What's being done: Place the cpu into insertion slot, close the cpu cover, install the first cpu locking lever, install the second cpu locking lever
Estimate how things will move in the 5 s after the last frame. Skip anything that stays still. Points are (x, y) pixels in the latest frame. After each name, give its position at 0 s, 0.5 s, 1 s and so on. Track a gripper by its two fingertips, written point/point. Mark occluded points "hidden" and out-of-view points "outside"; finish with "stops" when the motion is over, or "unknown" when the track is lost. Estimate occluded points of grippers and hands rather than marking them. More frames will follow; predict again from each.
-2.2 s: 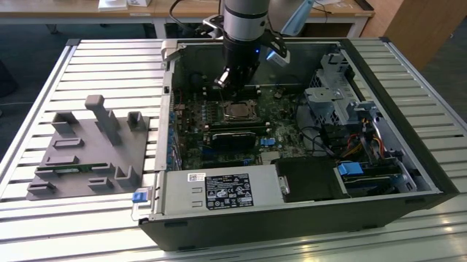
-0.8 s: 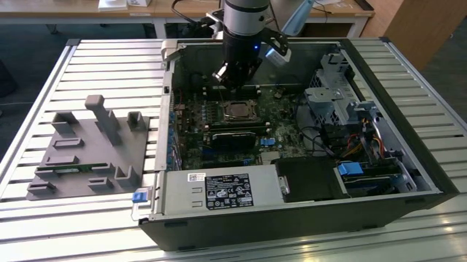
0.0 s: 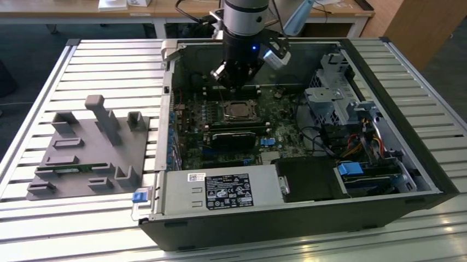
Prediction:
gripper: (235, 100)/(235, 100) (228, 101)/(228, 101) (222, 101)/(221, 101) (221, 101)/(221, 101) (221, 101)/(221, 101) (221, 101)/(220, 101) (220, 101)/(219, 101) (219, 101)/(219, 101) (218, 100)/(218, 100) (217, 97)/(216, 97) (216, 96)/(216, 96)

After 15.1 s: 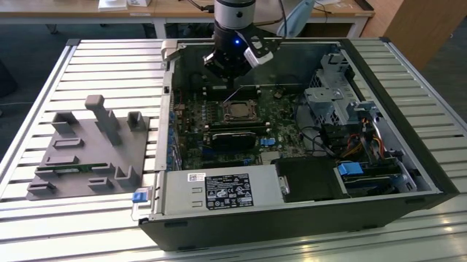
gripper: (230, 90)/(229, 91) (231, 91)/(231, 91) (233, 91)/(233, 91) (235, 91)/(234, 91) (236, 91)/(236, 91) (238, 92)/(237, 92) (239, 92)/(239, 92) (241, 93)/(241, 93) (242, 95)/(241, 95) stops

